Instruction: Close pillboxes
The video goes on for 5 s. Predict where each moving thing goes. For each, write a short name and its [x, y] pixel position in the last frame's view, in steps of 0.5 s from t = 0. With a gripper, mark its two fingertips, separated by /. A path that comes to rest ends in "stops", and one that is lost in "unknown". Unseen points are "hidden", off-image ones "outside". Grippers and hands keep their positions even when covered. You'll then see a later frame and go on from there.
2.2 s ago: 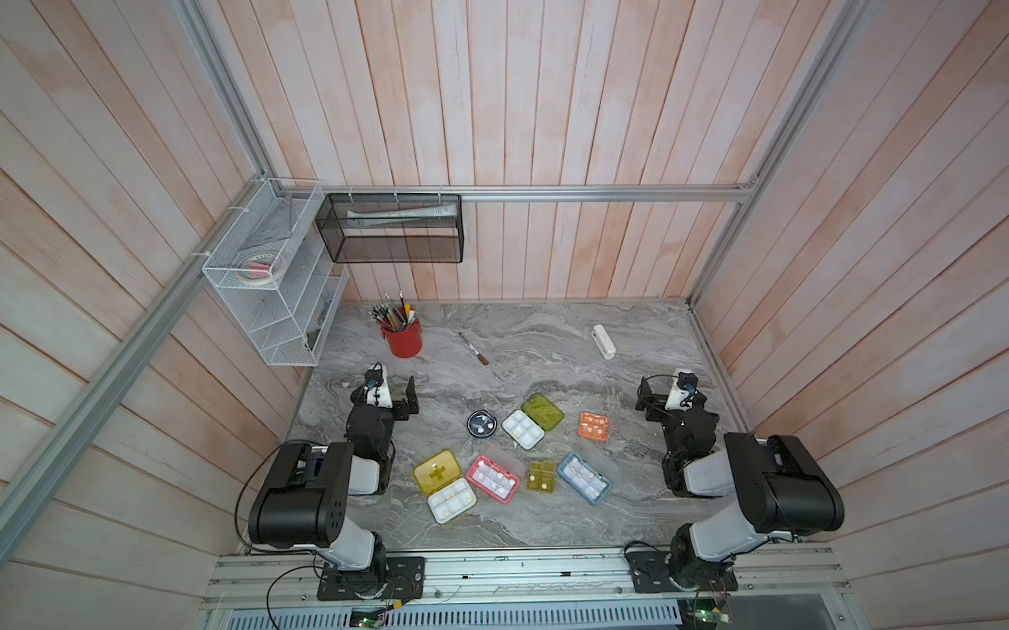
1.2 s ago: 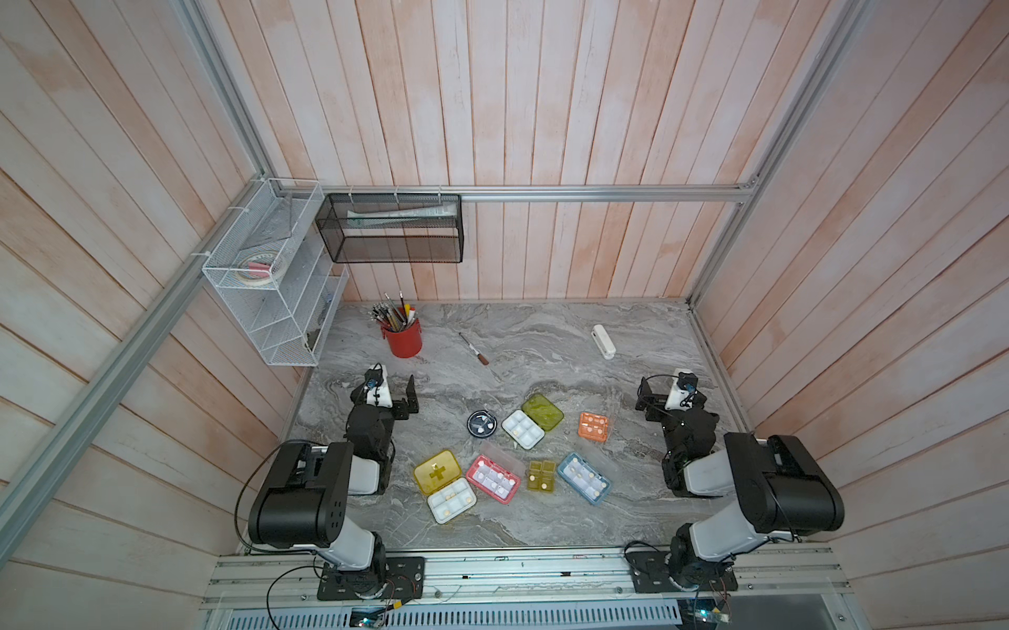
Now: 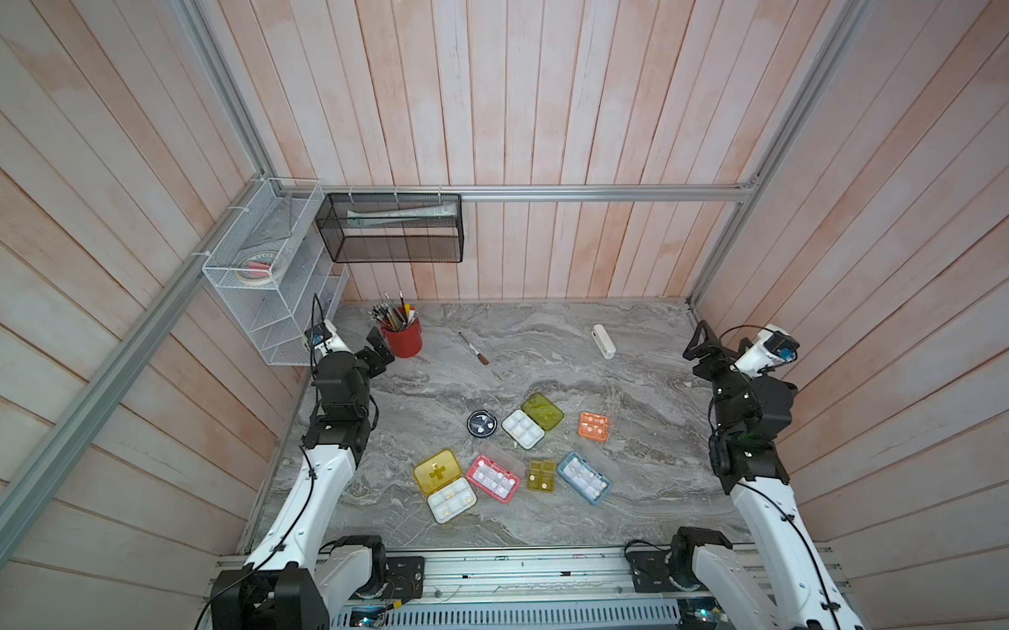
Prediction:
robot's left gripper: [338, 350]/[376, 330] [396, 356]/[427, 348] [432, 381]/[459, 378] [439, 395]/[465, 392] [449, 397]/[475, 394] [464, 403]/[490, 402] stops
robot's right gripper: [702, 322]/[741, 339] [638, 355]/[668, 364] [587, 405]/[619, 408] [598, 413]/[631, 419] [602, 421]/[633, 427] [601, 428]/[631, 433] [602, 435]/[628, 439] [603, 437]/[623, 441] [606, 428]/[622, 430] [609, 415]/[615, 416] [614, 412]/[616, 412]

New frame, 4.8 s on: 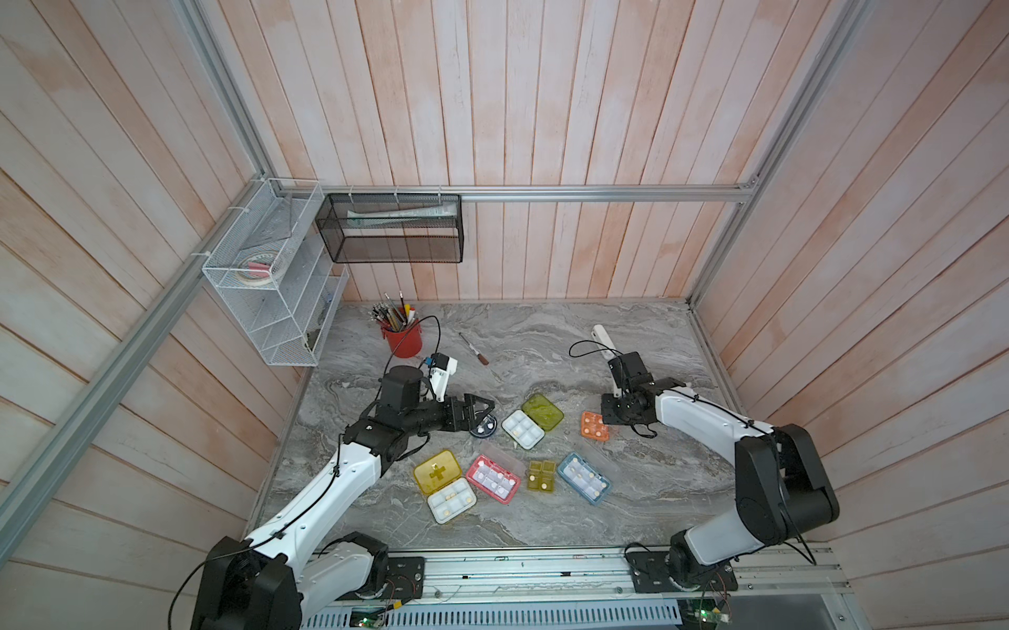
small orange pillbox: [596, 427] [599, 417] [588, 411] [593, 409] [598, 407] stops
robot's left gripper: [466, 405]/[493, 405] [467, 406]/[494, 406] [467, 406]/[494, 407] [468, 406]/[495, 406] [468, 406]/[495, 406] [467, 407]/[495, 407] [468, 406]/[496, 405] [488, 413]/[515, 414] [520, 408]/[546, 411] [549, 389]/[575, 392] [565, 393]/[582, 393]
robot's right gripper: [613, 414]/[614, 414] [615, 404]/[616, 403] [595, 395]/[597, 394] [603, 389]/[604, 388] [606, 389]/[608, 387] [608, 390]/[614, 386] [603, 390]/[617, 385] [610, 388]/[631, 388] [621, 380]/[639, 386] stops

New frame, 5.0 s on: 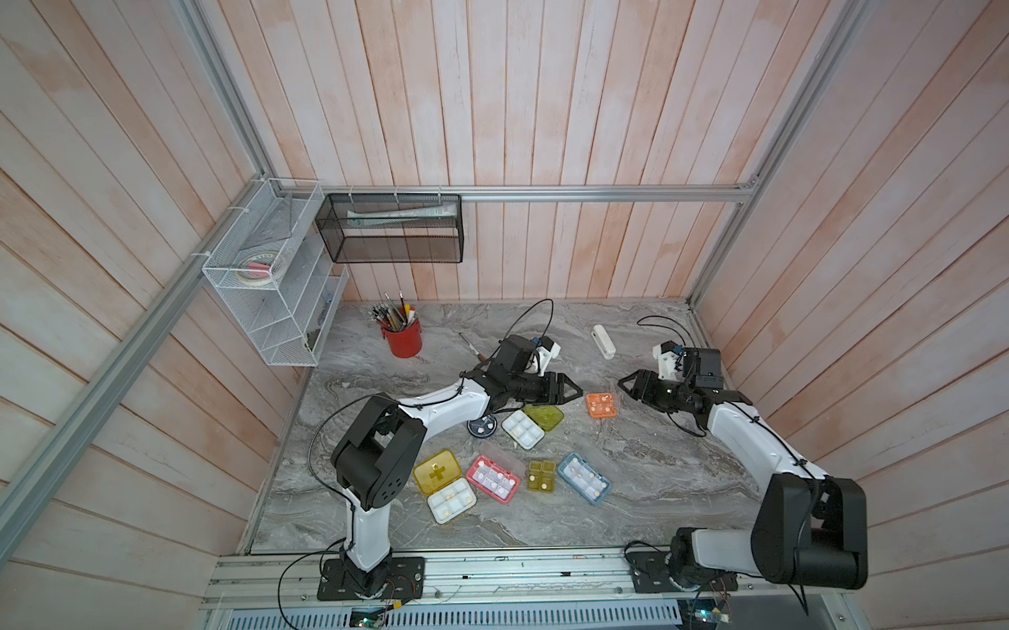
robot's right gripper: [619, 383]/[634, 390] [615, 387]/[629, 395] [613, 385]/[626, 394] [608, 385]/[620, 394] [605, 388]/[617, 396] stops

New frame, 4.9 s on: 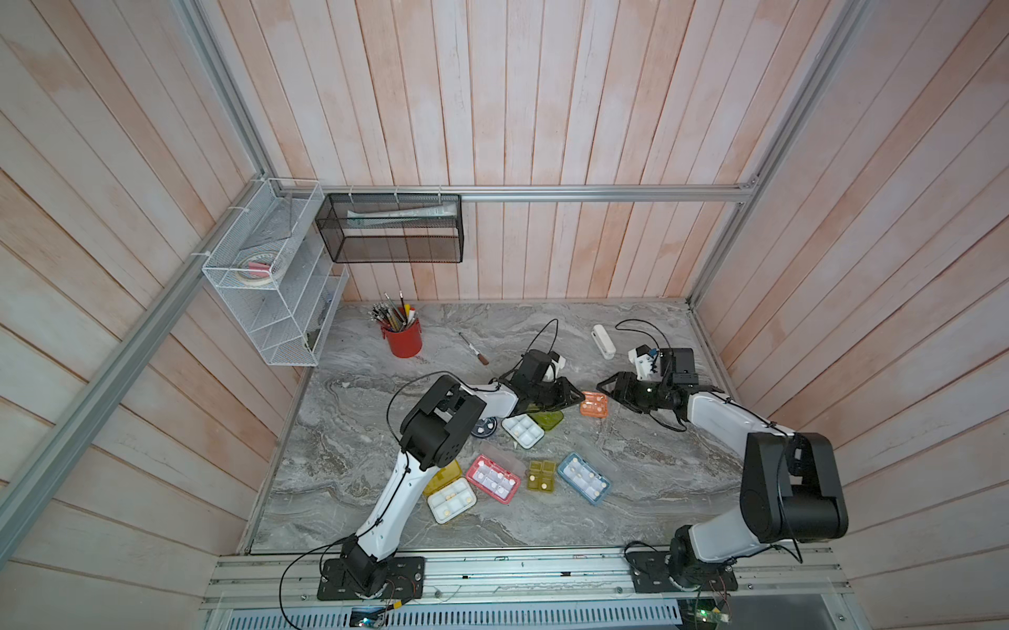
robot's left gripper: [580, 399]/[585, 397] [582, 400]/[586, 398] [583, 401]/[587, 399] [583, 401]/[587, 399] [582, 401]/[587, 399] [574, 398]/[582, 395] [572, 397]/[580, 393] [573, 394]/[581, 390] [580, 382]/[593, 377] [583, 384]/[596, 378] [576, 363]/[590, 360]
robot's right gripper: [598, 387]/[610, 395] [593, 387]/[605, 395] [588, 390]/[599, 398] [588, 390]/[599, 398] [583, 392]/[594, 400] [583, 391]/[594, 399] [583, 393]/[594, 401] [584, 389]/[595, 396] [591, 402]/[603, 410] [612, 403]/[626, 414] [606, 393]/[618, 404]

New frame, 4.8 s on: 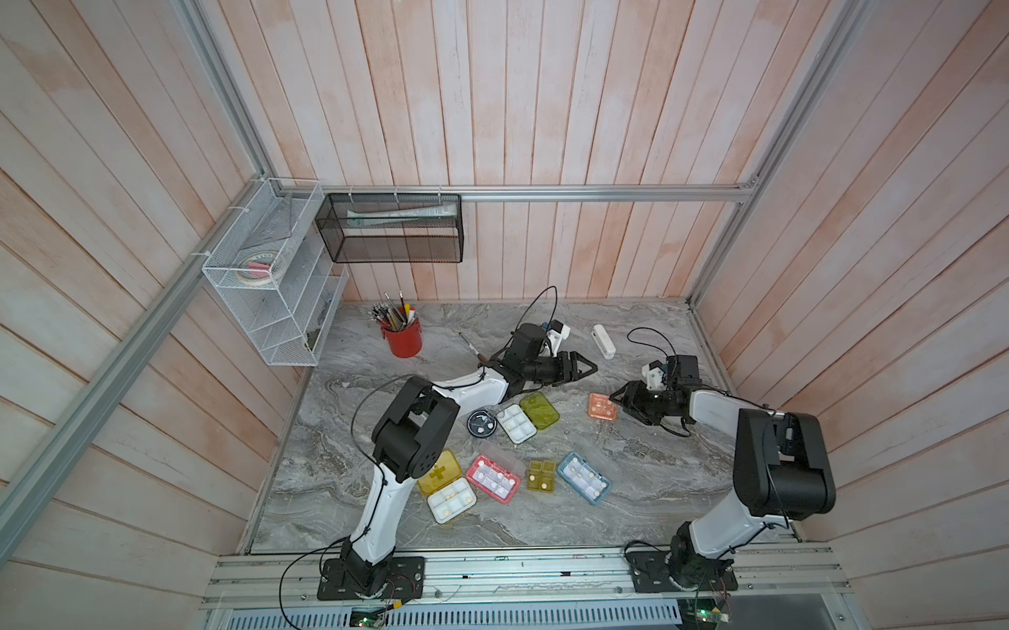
small orange pillbox: [602, 406] [598, 407] [594, 408] [591, 406] [588, 403] stops
robot's left gripper: [583, 373]/[597, 368] [557, 378]/[572, 373] [549, 387]/[565, 383] [541, 387]/[560, 383] [519, 387]/[539, 382] [510, 392]/[531, 386] [508, 395]/[528, 390] [506, 394]/[526, 388] [522, 406]/[543, 402] [547, 428]/[570, 428] [555, 421]/[578, 421]
robot's right gripper: [611, 398]/[623, 409] [591, 386]/[603, 396] [580, 366]/[593, 374] [585, 401]/[607, 416] [581, 406]/[601, 422] [577, 389]/[596, 404] [575, 384]/[594, 398] [588, 370]/[609, 383] [591, 421]/[614, 432] [579, 448]/[603, 456] [550, 503]/[579, 507]

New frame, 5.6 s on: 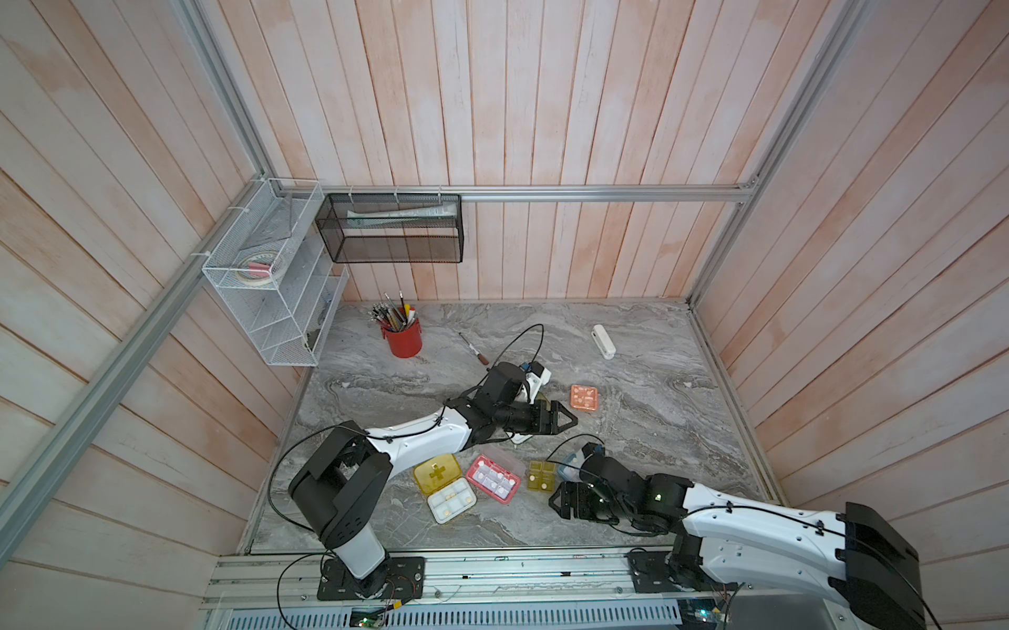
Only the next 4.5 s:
robot's left gripper: [554, 423]/[577, 422] [550, 421]/[573, 420] [548, 420]/[571, 418] [546, 421]/[569, 419] [544, 420]/[568, 419] [534, 411]/[556, 409] [520, 411]/[543, 409] stops
robot's right gripper: [551, 501]/[582, 506] [553, 493]/[585, 497] [564, 484]/[595, 491] [564, 479]/[594, 485] [549, 483]/[576, 488] [560, 422]/[587, 430] [569, 405]/[595, 415] [568, 416]/[594, 425] [567, 420]/[591, 430] [567, 424]/[591, 434]

